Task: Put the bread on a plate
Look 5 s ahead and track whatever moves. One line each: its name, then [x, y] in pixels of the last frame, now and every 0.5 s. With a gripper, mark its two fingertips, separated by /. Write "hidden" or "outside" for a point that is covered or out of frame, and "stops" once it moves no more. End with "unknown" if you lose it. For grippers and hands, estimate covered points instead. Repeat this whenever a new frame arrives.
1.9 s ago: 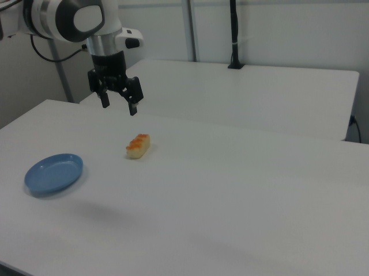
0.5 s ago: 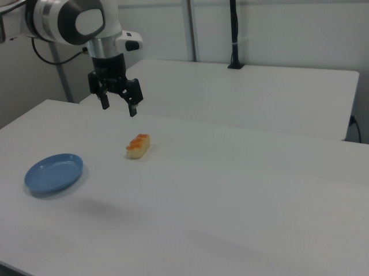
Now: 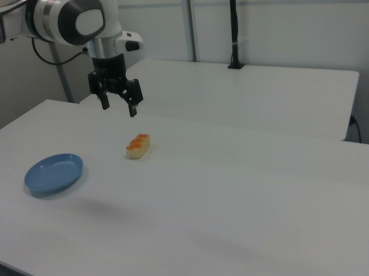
golden bread roll: [138, 146] [138, 146] [138, 146] [138, 146] [138, 146] [138, 146] [136, 141] [132, 134] [129, 127] [87, 128] [70, 139]
gripper: [133, 115]/[107, 109] [132, 118]/[107, 112] [137, 121]/[113, 115] [141, 136]/[121, 129] [135, 137]/[116, 129] [138, 146]/[121, 140] [141, 151]/[124, 146] [140, 151]/[131, 148] [136, 135]/[127, 132] [84, 129]/[75, 128] [56, 152]/[47, 150]

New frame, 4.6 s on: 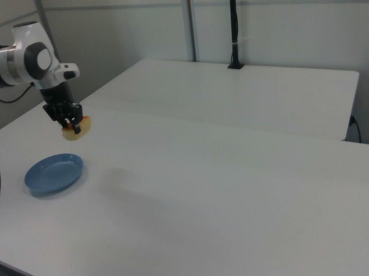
golden bread roll: [77, 128] [69, 142] [61, 155] [53, 168] stops
gripper: [77, 133]/[68, 132] [52, 155]/[44, 152] [47, 165]/[40, 161] [50, 173]/[44, 170] [54, 173]/[41, 168] [58, 171]/[45, 164] [70, 142]/[57, 137] [93, 121]/[76, 115] [136, 105]/[114, 99] [149, 104]/[124, 99] [149, 104]/[125, 99]

